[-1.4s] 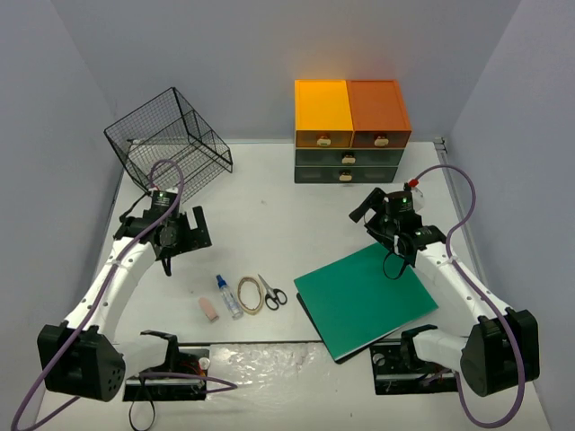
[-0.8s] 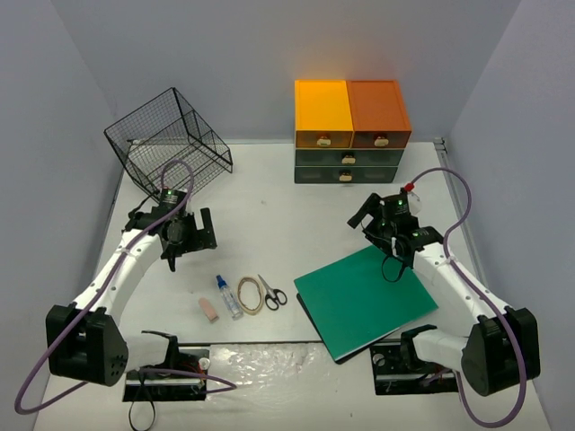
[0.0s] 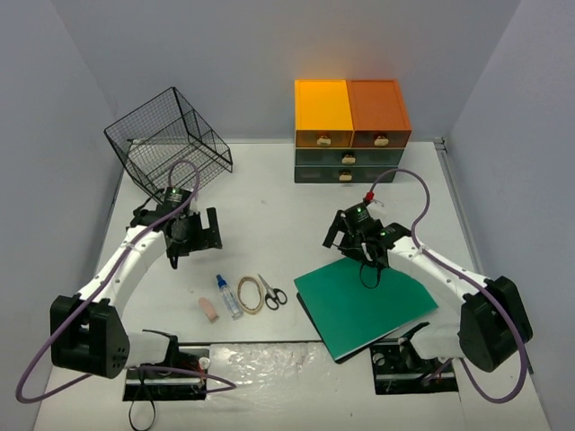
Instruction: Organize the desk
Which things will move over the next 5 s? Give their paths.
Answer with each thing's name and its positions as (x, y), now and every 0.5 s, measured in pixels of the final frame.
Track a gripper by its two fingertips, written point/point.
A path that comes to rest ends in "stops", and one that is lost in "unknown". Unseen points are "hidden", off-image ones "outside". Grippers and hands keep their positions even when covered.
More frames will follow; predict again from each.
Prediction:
robot's left gripper: (189, 255)/(219, 248) (270, 265)/(296, 272) (285, 265)/(310, 274) (290, 263)/(314, 271) stops
robot's right gripper: (328, 244)/(356, 257) (367, 263)/(389, 287) (373, 278)/(393, 306) (368, 293)/(384, 322) (363, 283)/(380, 313) (370, 287)/(386, 318) (366, 302)/(382, 332) (351, 317)/(374, 343) (342, 330)/(369, 352) (339, 326)/(366, 347) (338, 328)/(367, 347)

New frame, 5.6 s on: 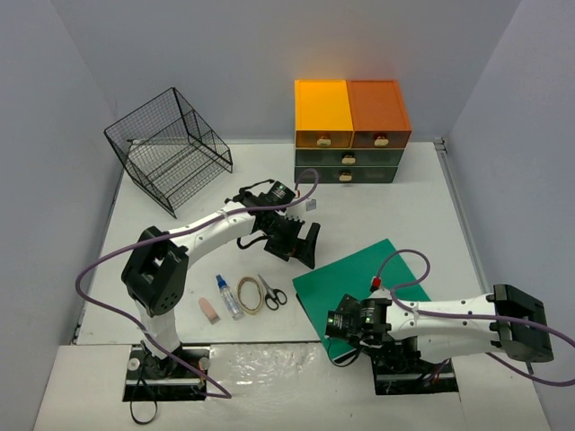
green folder: (362, 296) (358, 287) (341, 234) stops
black clipboard: (364, 304) (359, 295) (343, 254) stops
robot's left gripper: (289, 260)/(313, 267) (286, 258)/(310, 265) (278, 251)/(303, 257) (270, 237)/(296, 242) (254, 227)/(280, 226) (255, 221)/(281, 218) (259, 223)/(283, 219) (269, 212)/(295, 213) (268, 226)/(294, 233) (265, 229)/(290, 233) (271, 229)/(295, 232)
robot's right gripper: (337, 328)/(366, 346) (333, 315)/(360, 335) (308, 258)/(325, 282) (291, 244)/(314, 268) (340, 211)/(362, 236) (350, 223)/(373, 242) (358, 239)/(382, 258) (366, 257)/(389, 281) (368, 265)/(388, 290) stops

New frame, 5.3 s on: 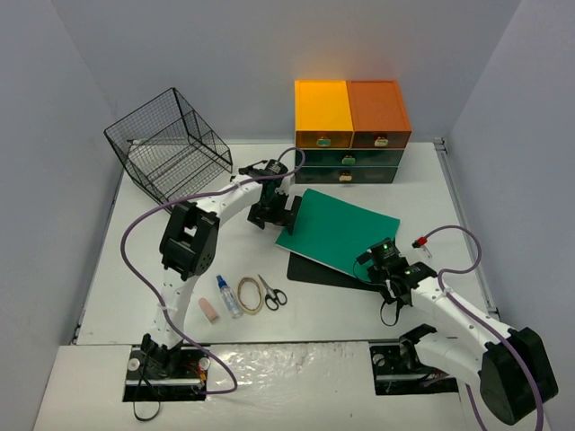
green folder: (341, 234) (341, 234) (338, 234) (336, 235) (334, 237) (333, 239) (333, 239) (333, 239) (331, 238) (327, 236) (323, 232)
robot's left gripper: (265, 228)/(290, 233) (260, 228)/(285, 234) (259, 228)/(285, 235) (257, 227)/(283, 235) (255, 227)/(281, 235) (255, 227)/(281, 236) (255, 227)/(281, 236) (255, 227)/(281, 236) (255, 227)/(281, 236) (254, 227)/(280, 236) (250, 222)/(276, 232)
robot's right gripper: (363, 261)/(381, 287) (363, 258)/(382, 283) (361, 255)/(378, 279) (359, 256)/(374, 281) (351, 264)/(367, 288) (352, 273)/(366, 290) (352, 272)/(368, 290) (352, 269)/(368, 287) (349, 268)/(365, 286) (358, 278)/(358, 278) (355, 266)/(355, 266)

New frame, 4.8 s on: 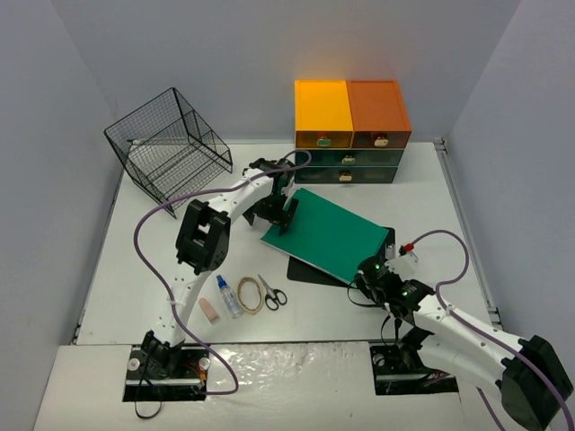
green folder: (325, 235) (318, 226) (315, 218) (307, 211) (296, 206) (292, 208) (291, 208) (286, 207) (269, 189) (238, 145) (201, 124)
robot's left gripper: (253, 226)/(279, 235) (246, 201)/(274, 212) (236, 220)/(265, 238) (241, 232)/(268, 256) (266, 232)/(286, 258) (288, 219)/(306, 244) (292, 212)/(303, 226) (295, 217)/(296, 219) (287, 215)/(288, 217) (248, 157)/(250, 159) (190, 118)/(192, 119)
robot's right gripper: (357, 276)/(357, 276) (350, 251)/(350, 251) (344, 239)/(344, 239) (328, 220)/(328, 220) (324, 212)/(324, 212) (322, 211)/(322, 211) (322, 213)/(322, 213) (320, 207)/(328, 215) (336, 182)/(361, 209) (349, 191)/(374, 215) (340, 193)/(365, 214)

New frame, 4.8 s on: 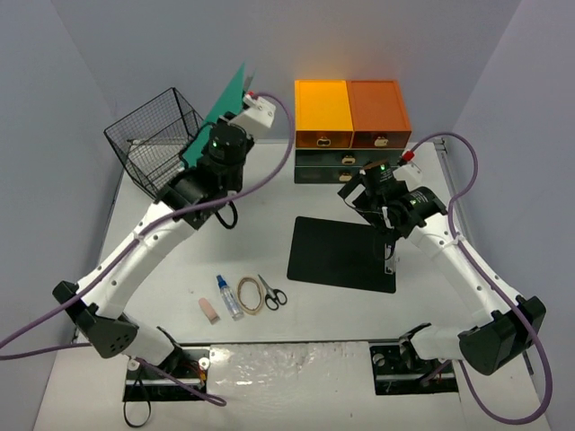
green folder: (221, 121) (178, 127) (188, 116) (178, 98) (166, 90) (151, 93) (141, 101) (146, 98) (155, 98) (159, 107) (157, 105)
robot's left gripper: (218, 133)/(220, 134) (170, 116)/(172, 117) (170, 107)/(172, 108) (160, 87)/(162, 88) (141, 82)/(142, 82) (130, 86)/(132, 86) (105, 93)/(106, 93) (125, 84)/(126, 84) (133, 88)/(134, 88) (134, 88)/(135, 89) (131, 84)/(132, 84)
robot's right gripper: (345, 195)/(370, 218) (337, 192)/(363, 212) (335, 194)/(362, 213) (332, 199)/(360, 215) (331, 204)/(360, 219) (330, 213)/(359, 227) (327, 216)/(355, 230) (323, 216)/(351, 230) (321, 217)/(349, 230) (316, 219)/(343, 232) (305, 221)/(333, 231)

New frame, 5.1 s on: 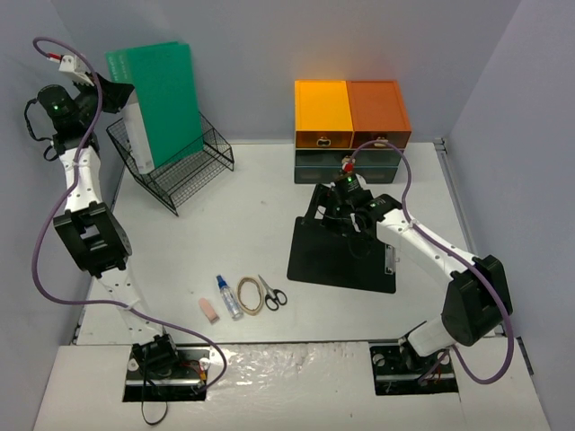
green folder: (156, 106) (164, 108) (167, 110) (168, 110) (173, 110) (170, 101) (166, 93) (163, 94) (163, 105) (168, 119) (169, 122)
black wire file rack: (172, 150) (172, 150) (173, 150) (173, 150) (177, 149) (179, 149) (179, 149) stops
robot's left gripper: (131, 83)/(132, 83) (138, 84)/(139, 84) (154, 103)/(169, 103) (153, 106)/(171, 107) (161, 105)/(162, 105) (160, 102)/(162, 102) (154, 87)/(155, 88) (151, 98)/(153, 98) (153, 113)/(154, 114) (158, 127)/(164, 127) (133, 116)/(158, 115)
robot's right gripper: (304, 222)/(332, 232) (300, 224)/(328, 234) (297, 221)/(325, 231) (292, 218)/(320, 229) (291, 218)/(319, 229) (291, 220)/(319, 231) (290, 239)/(319, 246) (288, 243)/(316, 249) (282, 246)/(310, 250) (280, 246)/(307, 250) (276, 244)/(304, 248)

